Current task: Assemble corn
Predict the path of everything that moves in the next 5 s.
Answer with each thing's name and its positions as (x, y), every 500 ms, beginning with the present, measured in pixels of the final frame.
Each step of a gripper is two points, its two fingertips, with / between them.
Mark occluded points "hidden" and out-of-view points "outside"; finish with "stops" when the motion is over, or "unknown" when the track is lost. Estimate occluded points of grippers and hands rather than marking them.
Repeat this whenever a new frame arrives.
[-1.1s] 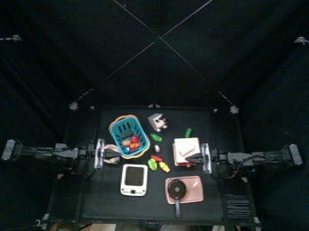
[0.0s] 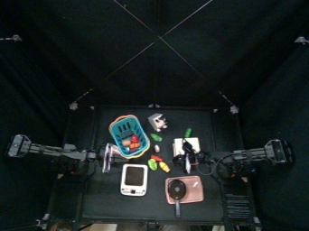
robot's right gripper: (171, 161)/(171, 161) (169, 163)/(169, 163) (172, 158)/(172, 158) (168, 159)/(168, 159) (170, 159)/(170, 159) (164, 166)/(164, 166) (162, 171)/(165, 165) (160, 171)/(166, 163) (160, 172)/(165, 164) stops

